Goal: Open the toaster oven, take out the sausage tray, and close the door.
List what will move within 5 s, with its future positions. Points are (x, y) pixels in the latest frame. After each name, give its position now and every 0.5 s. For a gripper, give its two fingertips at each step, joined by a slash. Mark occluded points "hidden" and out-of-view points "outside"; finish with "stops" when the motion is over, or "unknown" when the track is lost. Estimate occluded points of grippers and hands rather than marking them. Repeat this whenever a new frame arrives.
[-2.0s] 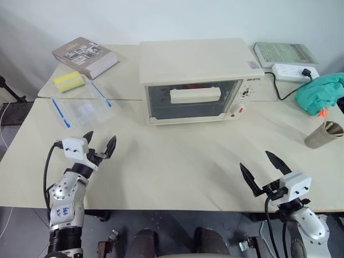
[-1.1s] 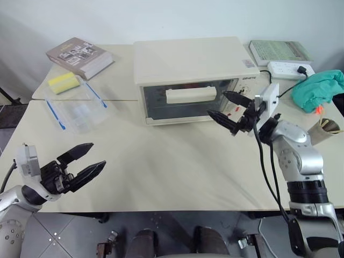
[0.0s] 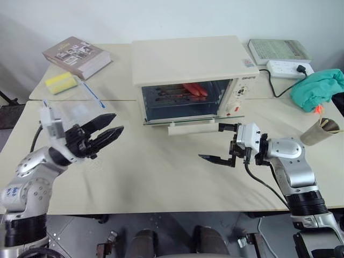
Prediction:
glass oven door with white handle: (190, 122) (191, 123) (191, 141) (189, 140) (182, 141) (180, 141) (178, 142) (177, 142) (184, 141) stops
ridged metal baking tray: (182, 92) (183, 92) (186, 93) (184, 92) (176, 92) (174, 92) (173, 93) (171, 97) (185, 116) (190, 134) (183, 129)
red sausage: (190, 88) (191, 88) (194, 89) (191, 88) (184, 88) (183, 88) (182, 88) (179, 92) (195, 110) (198, 125) (191, 119)
red sausage: (199, 88) (199, 88) (202, 89) (200, 88) (193, 88) (191, 88) (190, 88) (188, 91) (204, 109) (210, 124) (202, 118)
left gripper: (116, 114)/(124, 126) (161, 109)/(160, 113) (167, 138)/(167, 140) (150, 142)/(153, 148) (120, 140)/(135, 159) (120, 139)/(135, 157) (122, 138)/(136, 156) (125, 136)/(139, 154) (121, 137)/(135, 154) (137, 138)/(143, 140) (160, 135)/(162, 137)
right gripper: (198, 155)/(204, 126) (199, 155)/(205, 128) (243, 180)/(257, 156) (207, 130)/(224, 104) (181, 100)/(182, 95) (174, 97)/(174, 93) (170, 101)/(170, 99) (169, 108)/(169, 105) (184, 130)/(183, 127) (190, 148)/(190, 146) (184, 144)/(184, 141)

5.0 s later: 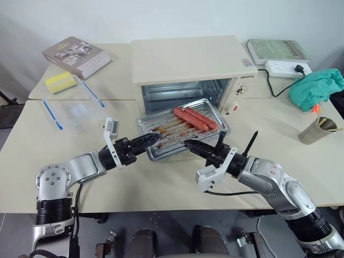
glass oven door with white handle: (185, 141) (185, 141) (185, 141) (185, 140) (188, 140) (188, 138) (185, 99) (188, 100) (190, 101) (194, 102) (191, 101)
ridged metal baking tray: (183, 129) (174, 136) (160, 143) (128, 157) (84, 169) (75, 159) (77, 158) (128, 161) (185, 165) (194, 168) (192, 163)
red sausage: (191, 119) (183, 124) (172, 130) (138, 141) (91, 154) (82, 144) (86, 143) (140, 151) (196, 164) (218, 173) (217, 168)
red sausage: (202, 118) (195, 123) (185, 128) (154, 138) (105, 146) (95, 135) (99, 136) (153, 149) (207, 168) (227, 175) (225, 170)
left gripper: (160, 135)/(162, 137) (158, 138)/(158, 141) (146, 144)/(146, 147) (111, 161)/(112, 164) (70, 180)/(73, 182) (66, 170)/(68, 173) (67, 168)/(69, 170) (113, 163)/(114, 165) (165, 160)/(165, 162) (177, 161)/(177, 163) (176, 157)/(176, 159)
right gripper: (184, 144)/(184, 141) (182, 151)/(182, 143) (181, 163)/(181, 139) (210, 167)/(212, 143) (235, 150)/(235, 149) (221, 141)/(222, 140) (225, 108)/(226, 105) (234, 149)/(240, 131) (248, 192)/(254, 161) (252, 198)/(258, 168) (252, 200)/(258, 169)

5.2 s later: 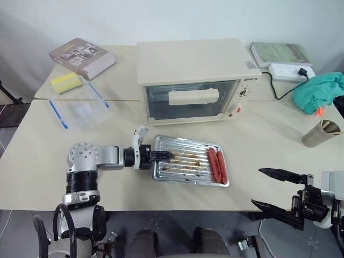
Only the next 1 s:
left gripper: (174, 155)/(174, 157) (151, 153)/(154, 161) (124, 152)/(131, 166)
right gripper: (251, 200)/(258, 170) (246, 197)/(252, 167) (243, 192)/(247, 162)

